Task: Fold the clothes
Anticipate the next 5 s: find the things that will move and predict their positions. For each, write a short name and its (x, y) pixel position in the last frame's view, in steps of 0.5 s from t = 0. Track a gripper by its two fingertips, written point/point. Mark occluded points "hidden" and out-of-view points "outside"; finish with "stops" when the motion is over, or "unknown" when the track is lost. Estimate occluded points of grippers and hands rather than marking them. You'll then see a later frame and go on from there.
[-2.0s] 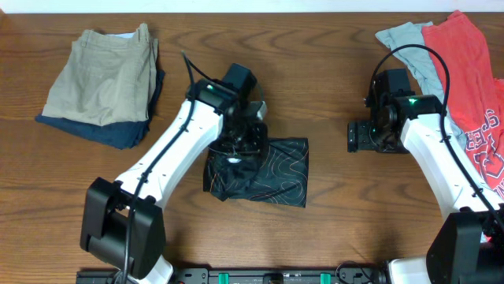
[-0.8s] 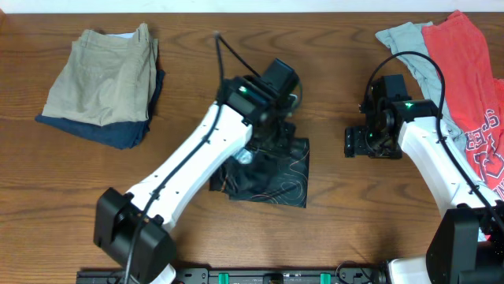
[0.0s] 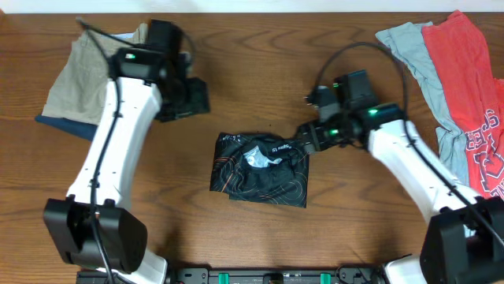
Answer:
black patterned garment: (259, 170) (259, 170) (261, 170) (262, 170) (263, 170) (263, 170) (272, 172) (281, 174) (281, 174) (281, 174) (289, 178)
robot's left gripper: (186, 111)/(211, 106) (172, 110)/(198, 102) (172, 112)/(198, 103) (173, 123)/(199, 114) (173, 121)/(199, 113) (173, 121)/(199, 113) (174, 120)/(199, 112) (174, 120)/(199, 112) (184, 136)/(218, 129) (226, 152)/(256, 157) (260, 166)/(271, 170)
robot's right gripper: (294, 140)/(319, 131) (262, 162)/(274, 154) (306, 144)/(312, 143) (301, 149)/(318, 145) (274, 169)/(288, 163) (284, 177)/(299, 170) (295, 186)/(295, 186) (323, 194)/(332, 192) (332, 176)/(341, 175) (332, 163)/(345, 164) (332, 164)/(346, 164)

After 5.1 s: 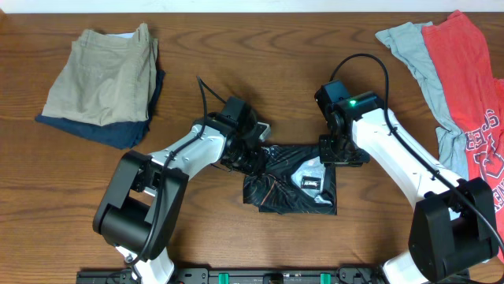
black patterned garment: (291, 179) (235, 120) (133, 70) (80, 96) (80, 104) (69, 100) (60, 96) (51, 93) (51, 96) stops
folded khaki shorts: (104, 77) (104, 77) (104, 77) (107, 75) (108, 74) (108, 74) (103, 71) (96, 67) stops
robot's left gripper: (264, 169)/(269, 171) (209, 107)/(213, 107) (87, 63)/(92, 62) (28, 104)/(47, 90) (46, 103)/(71, 84) (106, 100)/(128, 89) (146, 101)/(169, 94) (126, 100)/(148, 91) (146, 111)/(176, 101) (168, 161)/(202, 153) (160, 154)/(197, 148)
robot's right gripper: (332, 164)/(346, 164) (336, 164)/(350, 164) (339, 165)/(353, 165) (339, 163)/(354, 163) (338, 162)/(354, 162) (336, 160)/(354, 160) (336, 162)/(355, 161) (336, 162)/(355, 162) (328, 152)/(361, 156) (329, 158)/(366, 168) (341, 153)/(381, 163)

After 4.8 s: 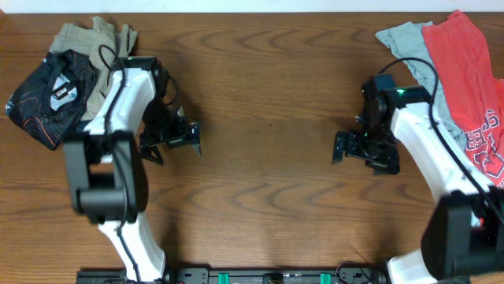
robot's left gripper: (166, 163)/(201, 155) (149, 162)/(190, 160) (138, 181)/(183, 183) (138, 181)/(183, 183) (138, 181)/(183, 183) (138, 182)/(183, 184) (138, 182)/(183, 184) (138, 182)/(183, 184) (138, 182)/(183, 184) (138, 182)/(183, 184) (131, 191)/(177, 193)
robot's right gripper: (335, 163)/(373, 173) (350, 149)/(394, 155) (367, 174)/(414, 180) (367, 174)/(414, 181) (392, 181)/(439, 190) (387, 169)/(431, 173) (373, 153)/(416, 153) (367, 159)/(410, 157) stops

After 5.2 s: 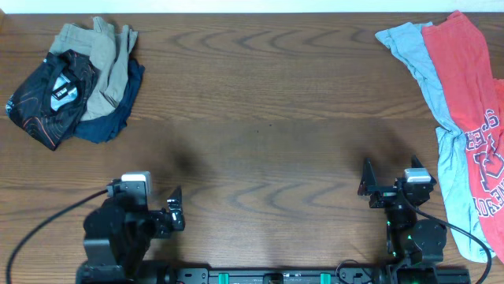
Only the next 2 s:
robot's left gripper: (134, 191)/(179, 193) (139, 166)/(183, 170) (138, 163)/(182, 165) stops

